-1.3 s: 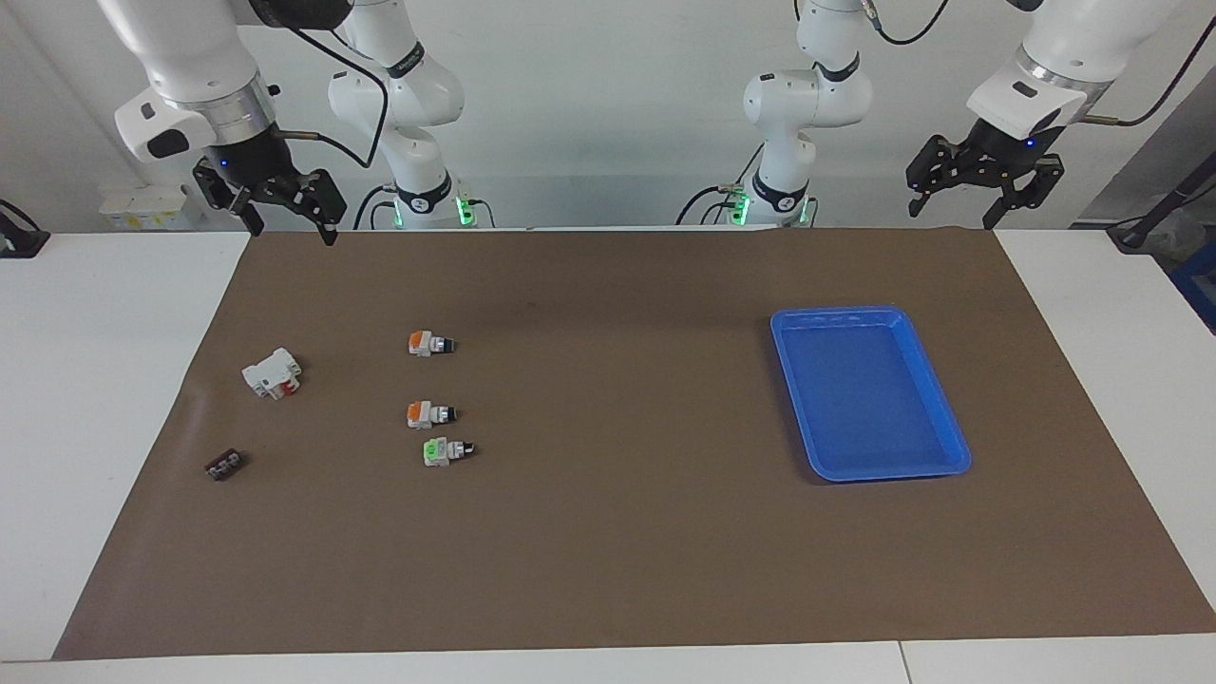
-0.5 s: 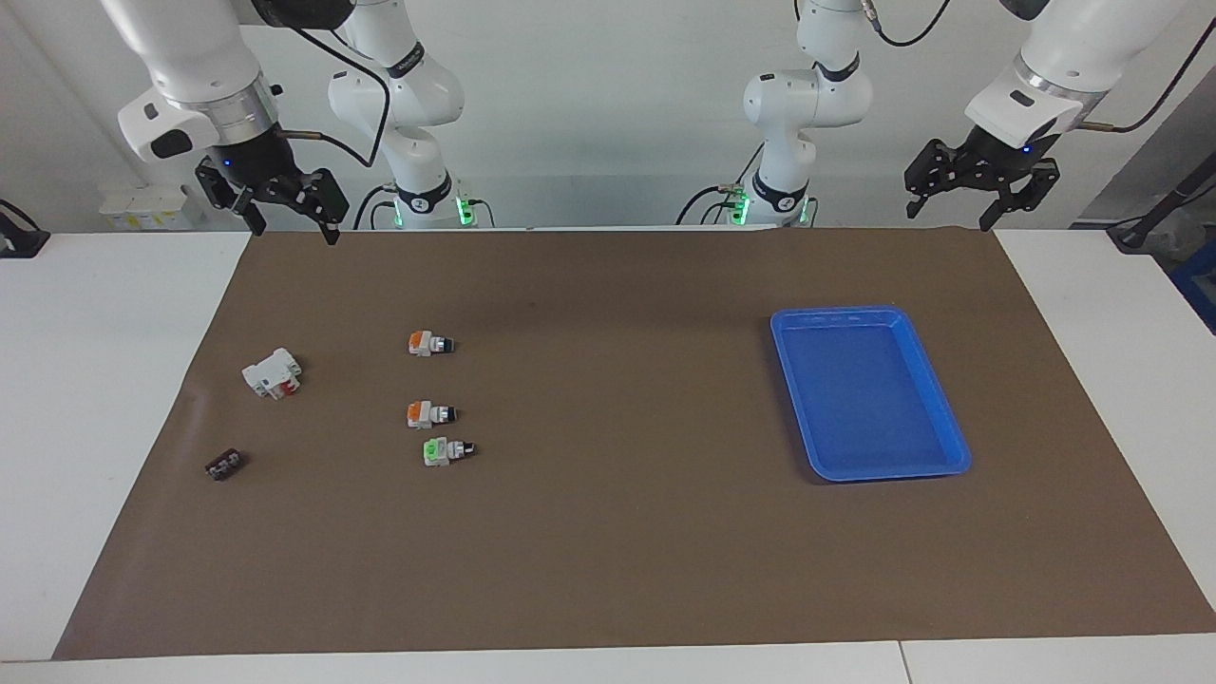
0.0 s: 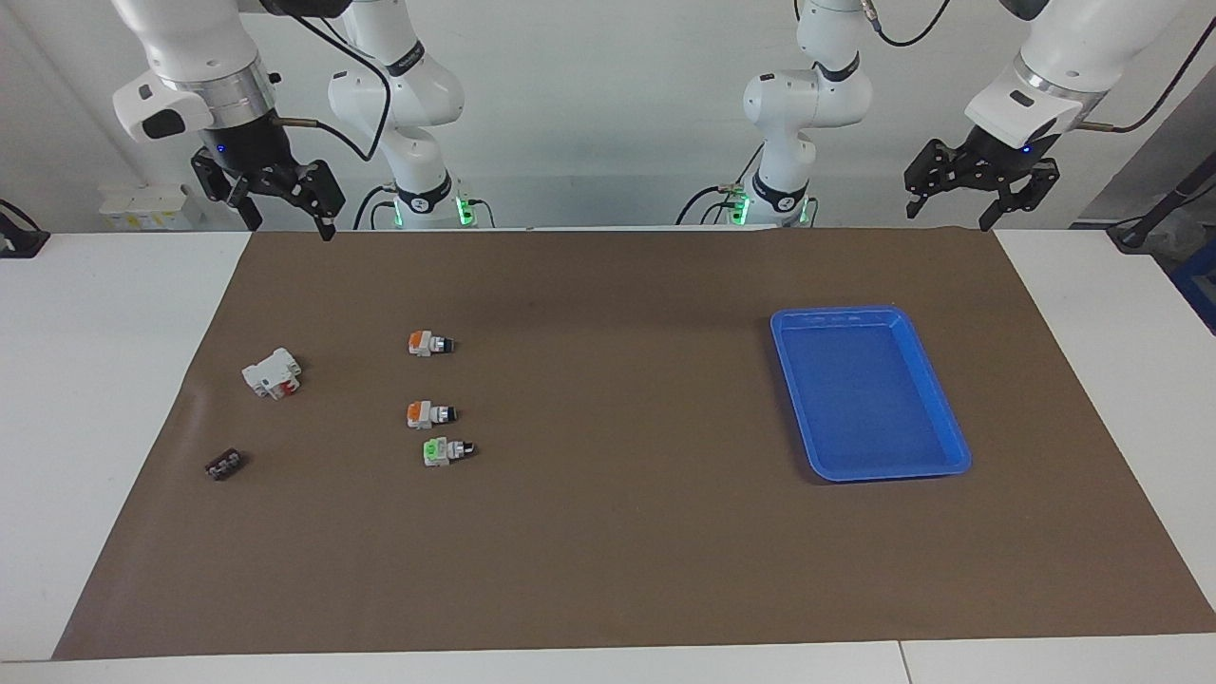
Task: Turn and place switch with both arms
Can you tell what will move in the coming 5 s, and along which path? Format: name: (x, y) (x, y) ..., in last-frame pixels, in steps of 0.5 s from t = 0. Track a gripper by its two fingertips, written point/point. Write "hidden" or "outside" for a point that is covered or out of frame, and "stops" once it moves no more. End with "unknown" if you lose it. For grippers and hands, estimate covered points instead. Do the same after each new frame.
white and orange selector switch with black knob: (429, 344) (429, 344) (429, 344) (429, 344) (429, 344) (428, 344) (427, 344) (425, 348) (429, 347) (461, 320) (526, 285)
robot's right gripper: (259, 226)/(327, 236) (290, 282)/(340, 307) (370, 332)/(390, 374) (412, 330)/(413, 375) (424, 331)/(421, 374) (440, 334)/(440, 372) (422, 339)/(422, 374) (432, 348)/(433, 366) (429, 345)/(432, 363) (463, 308)/(469, 327) (539, 266)/(544, 285)

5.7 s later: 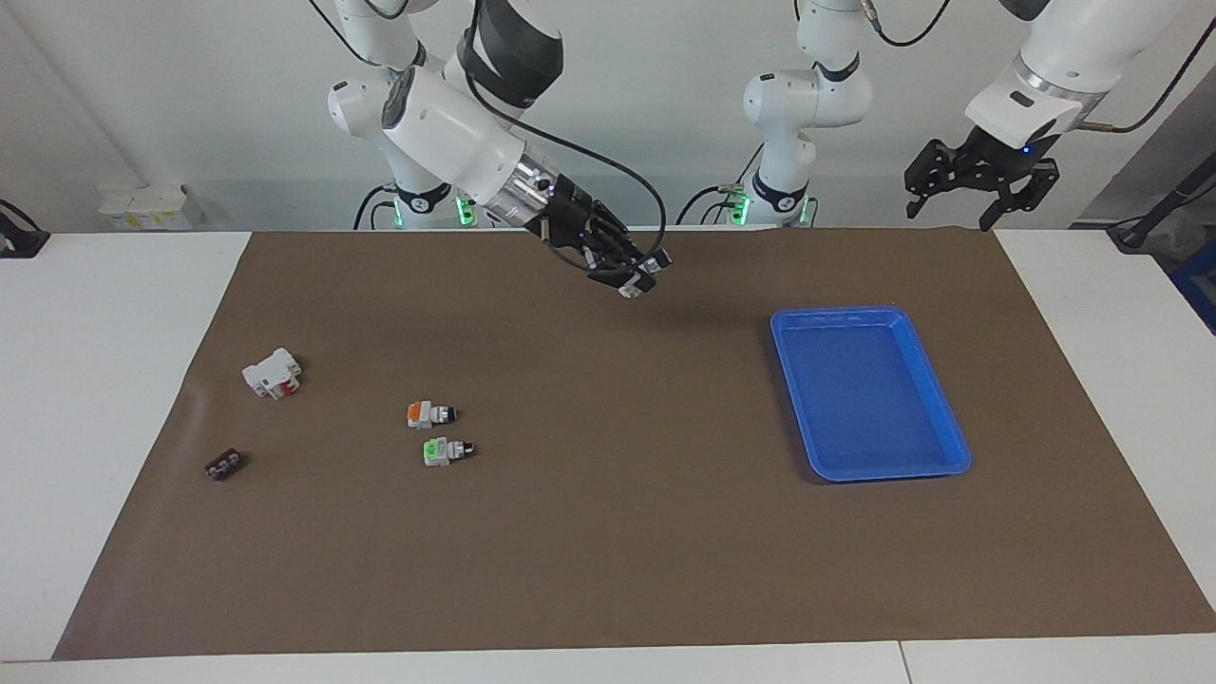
white and orange selector switch with black knob: (642, 277) (688, 256) (696, 251) stops
robot's right gripper: (651, 268)/(654, 286) (698, 247)/(704, 263) (709, 236)/(716, 252) stops

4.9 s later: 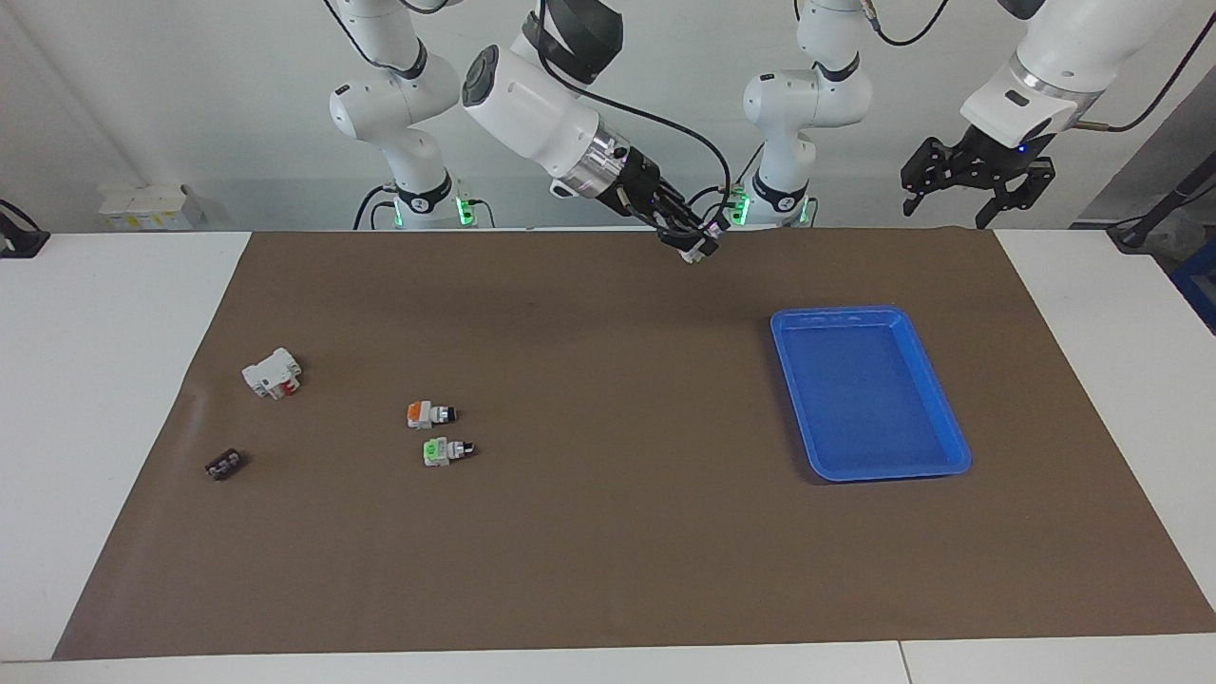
robot's left gripper: (911, 211)/(979, 222) (888, 204)/(954, 220) (838, 197)/(891, 214) (789, 206)/(816, 213) (769, 219)/(780, 219) (731, 229)/(741, 229) (729, 227)/(736, 227) (723, 225)/(727, 224) stops

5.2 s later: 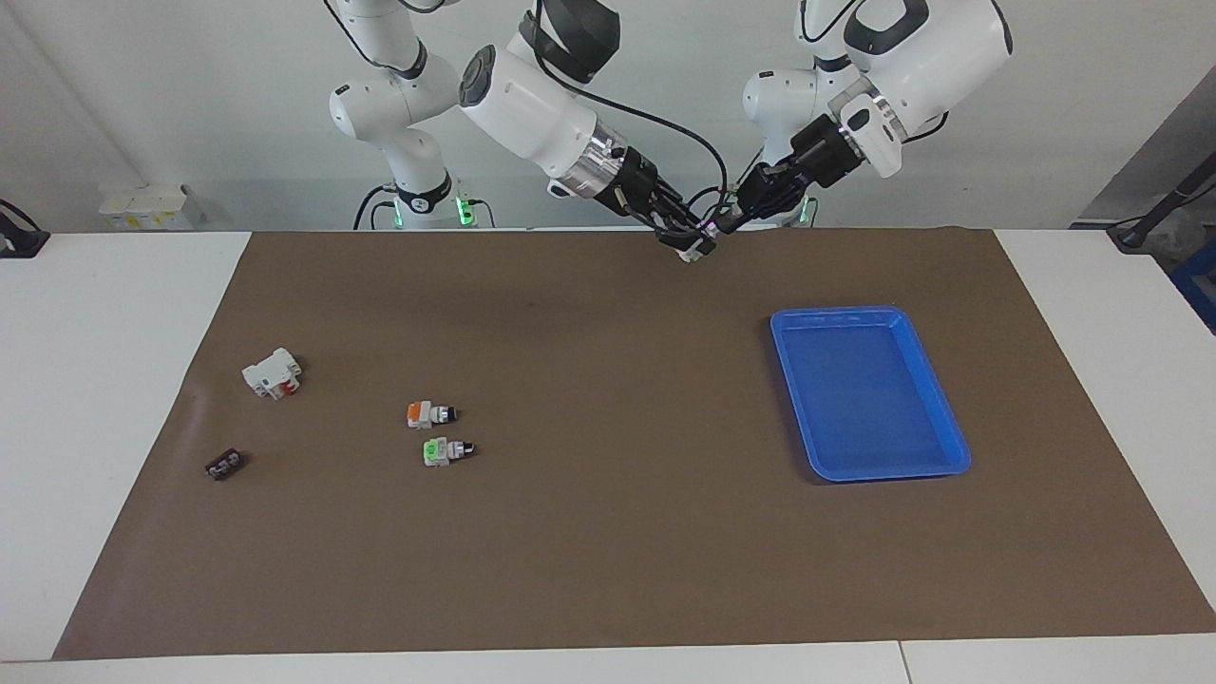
white and orange selector switch with black knob: (697, 245) (697, 247) (697, 247) (699, 247) (700, 247) (705, 245) (709, 241) (713, 243) (742, 257) (772, 270) (828, 297)
robot's left gripper: (721, 228)/(723, 229) (721, 229)/(724, 231) (721, 229)/(724, 232) (720, 228)/(724, 232) (719, 226)/(723, 232) (722, 223)/(726, 228) (725, 218)/(729, 223) (725, 218)/(728, 224) (751, 230)/(755, 235) (786, 247)/(790, 252) (839, 278)/(843, 282)
robot's right gripper: (704, 233)/(711, 249) (705, 235)/(712, 251) (705, 236)/(712, 252) (706, 236)/(713, 252) (706, 237)/(713, 253) (710, 234)/(718, 250) (713, 230)/(721, 246) (713, 231)/(721, 247) (690, 220)/(705, 255) (618, 243)/(644, 266) (469, 278)/(519, 295)

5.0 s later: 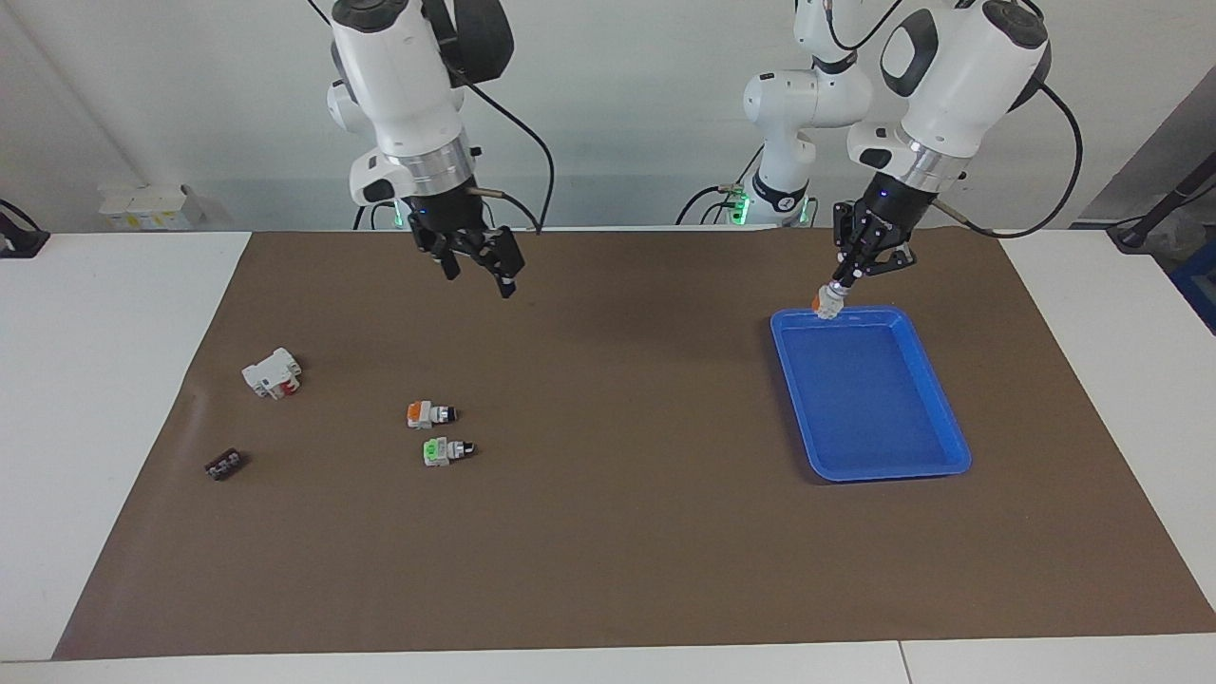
white and orange selector switch with black knob: (830, 298) (846, 332) (837, 354) (818, 346) stops
robot's left gripper: (841, 279)/(845, 283) (856, 317)/(860, 321) (846, 345)/(849, 349) (823, 336)/(827, 341) (814, 301)/(848, 331) (830, 302)/(885, 320) (897, 246)/(967, 259) (920, 222)/(994, 234) (911, 218)/(983, 230) (914, 213)/(985, 224) (920, 213)/(991, 223)
robot's right gripper: (461, 278)/(512, 295) (239, 280)/(304, 288) (243, 244)/(307, 256) (244, 245)/(309, 256) (252, 245)/(317, 255) stops

